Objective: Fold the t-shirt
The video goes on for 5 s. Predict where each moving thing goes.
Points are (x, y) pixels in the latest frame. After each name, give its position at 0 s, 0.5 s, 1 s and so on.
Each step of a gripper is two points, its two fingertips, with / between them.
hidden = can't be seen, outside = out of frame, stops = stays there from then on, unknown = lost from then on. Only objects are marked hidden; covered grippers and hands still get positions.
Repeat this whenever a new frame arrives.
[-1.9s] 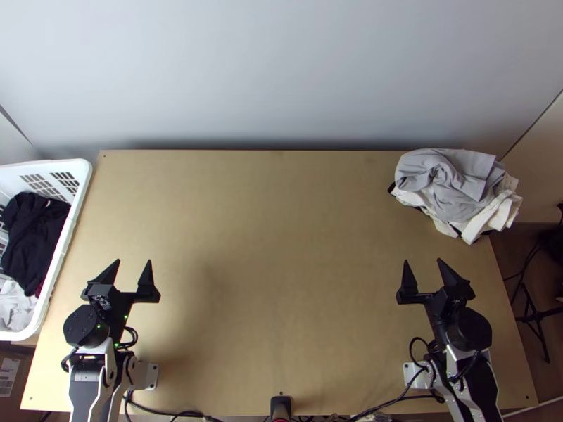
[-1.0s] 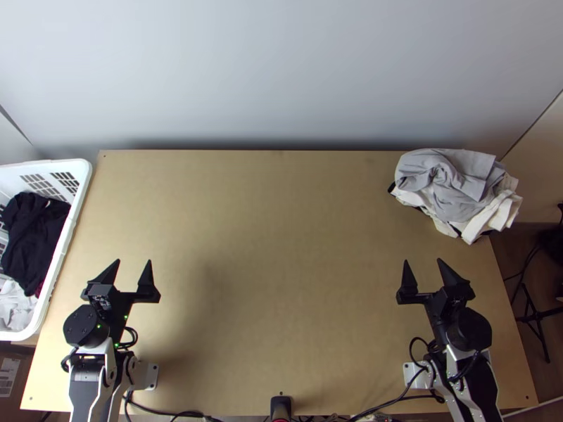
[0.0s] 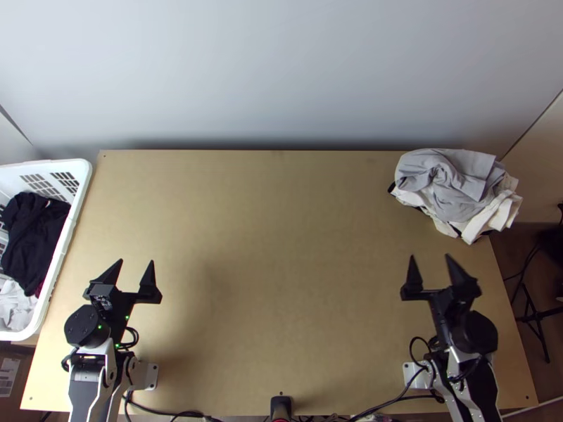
robot's left gripper: (126, 262)/(157, 264) (96, 248)/(133, 248) (41, 220)/(82, 210) (1, 230)/(28, 207) outside/(3, 219) (1, 262)/(14, 239) (11, 281)/(23, 259) (21, 276)/(22, 274) outside outside outside
robot's right gripper: (409, 255)/(445, 253) (430, 228)/(474, 225) (425, 204)/(471, 202) (424, 209)/(470, 206) (425, 214)/(471, 210) (425, 226)/(470, 220) (423, 237)/(467, 228) (424, 242)/(466, 232) (427, 242)/(471, 233) (439, 239)/(486, 232) (446, 248)/(496, 241)

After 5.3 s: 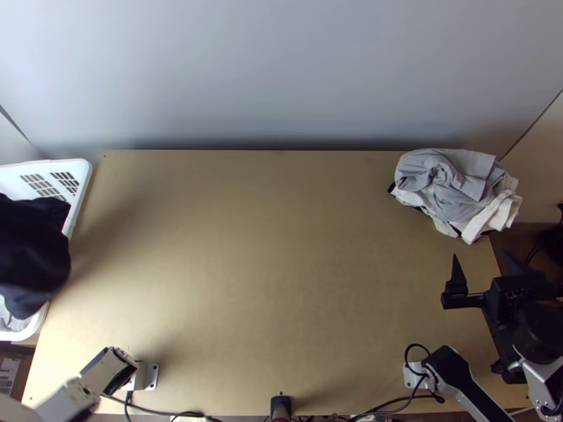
dark navy t-shirt: (28, 250) (67, 258) (106, 267) (146, 276) (187, 284) (228, 301) (233, 310) stops
robot's left gripper: outside outside outside (171, 155)/(171, 155) (300, 230)/(300, 230) (361, 316)/(362, 317) (332, 282)/(360, 308) (257, 250)/(285, 267) (203, 232)/(231, 242) (199, 242)/(225, 253) (204, 252)/(223, 261)
robot's right gripper: (450, 254)/(500, 247) (450, 259)/(499, 254) (449, 259)/(497, 255) (452, 255)/(501, 253) (451, 243)/(498, 243) (442, 226)/(487, 228) (425, 215)/(469, 216) (367, 235)/(403, 225) (327, 256)/(359, 240) (313, 252)/(343, 236) (303, 254)/(332, 237)

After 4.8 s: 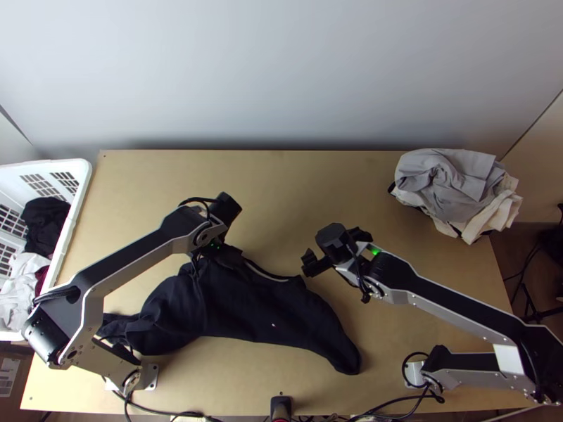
dark navy t-shirt: (233, 310) (233, 310) (233, 309) (226, 297) (221, 292) (215, 287) (211, 283) (211, 284) (214, 280) (225, 258) (240, 205)
robot's left gripper: (202, 247)/(227, 259) (212, 253)/(212, 253) (217, 238)/(217, 238) (211, 220)/(211, 220) (206, 223)/(206, 223) (196, 213)/(196, 213) (192, 202)/(192, 202) (193, 205)/(193, 205) (192, 211)/(192, 211) (178, 197)/(178, 197) (124, 125)/(124, 125)
robot's right gripper: (307, 250)/(337, 233) (299, 261)/(327, 243) (291, 271)/(316, 251) (278, 268)/(303, 248) (261, 249)/(286, 231) (260, 250)/(286, 231) (281, 281)/(305, 259) (293, 304)/(312, 282) (305, 293)/(308, 289) (325, 248)/(327, 246) (360, 174)/(364, 172)

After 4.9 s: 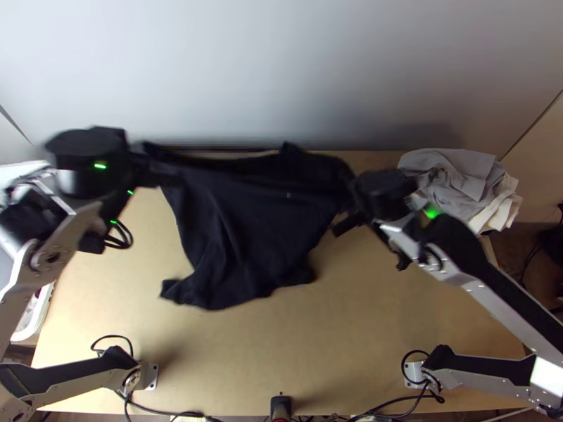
dark navy t-shirt: (245, 217) (220, 156) (186, 164) (205, 194) (223, 224) (228, 222) (232, 227) (233, 228) stops
robot's left gripper: (139, 141)/(139, 141) (40, 78)/(40, 78) outside (72, 81)/(72, 81) (166, 108)/(166, 108) (191, 113)/(197, 113) (201, 151)/(229, 153) (242, 229)/(268, 245) (265, 266)/(286, 288) (278, 269)/(298, 290) (286, 276)/(297, 290)
robot's right gripper: (353, 188)/(356, 186) (371, 140)/(376, 137) (332, 141)/(337, 138) (281, 174)/(285, 171) (307, 180)/(310, 178) (324, 173)/(327, 172) (328, 173)/(331, 172) (332, 171)/(335, 170) stops

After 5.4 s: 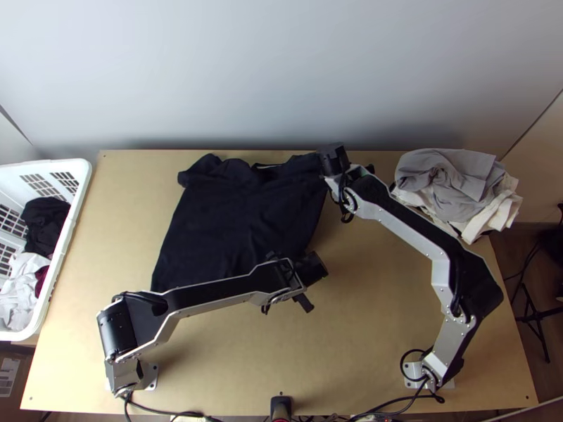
dark navy t-shirt: (238, 226) (255, 215) (260, 199) (267, 183) (238, 195) (198, 248) (239, 280) (238, 280) (237, 280) (236, 280) (234, 268)
robot's left gripper: (295, 277)/(295, 277) (278, 222)/(278, 222) (205, 180)/(205, 180) (150, 164)/(150, 164) (32, 137)/(32, 137) (66, 187)/(66, 187) (147, 229)/(147, 229) (163, 238)/(163, 238) (167, 237)/(167, 237) (169, 235)/(169, 235) (163, 230)/(163, 230)
robot's right gripper: (335, 167)/(337, 166) (350, 155)/(353, 153) (373, 127)/(377, 125) (411, 100)/(416, 98) (437, 102)/(442, 100) (363, 214)/(365, 211) (326, 256)/(328, 254) (310, 263)/(328, 248) (320, 291)/(338, 267) (319, 295)/(333, 273) (328, 266)/(329, 265)

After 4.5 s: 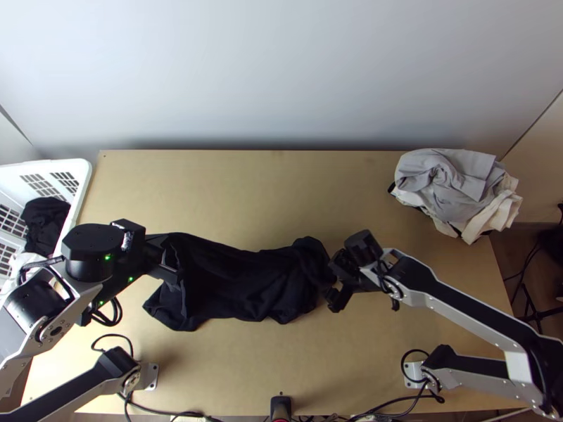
dark navy t-shirt: (236, 280) (234, 268) (233, 257) (224, 203) (235, 196) (246, 208) (258, 233) (262, 248) (261, 251) (258, 236) (257, 227)
robot's left gripper: (169, 235)/(169, 235) (163, 230)/(163, 230) (119, 184)/(119, 184) (37, 121)/(37, 121) outside outside outside (51, 196)/(51, 196) (130, 168)/(130, 168) (149, 142)/(149, 142) (163, 140)/(163, 140)
robot's right gripper: (319, 295)/(333, 273) (328, 266)/(329, 265) (354, 199)/(354, 199) (404, 147)/(404, 147) (458, 115)/(458, 115) (532, 112)/(532, 112) outside (520, 163)/(520, 163) (364, 143)/(364, 143) (338, 114)/(338, 114) (337, 117)/(337, 117)

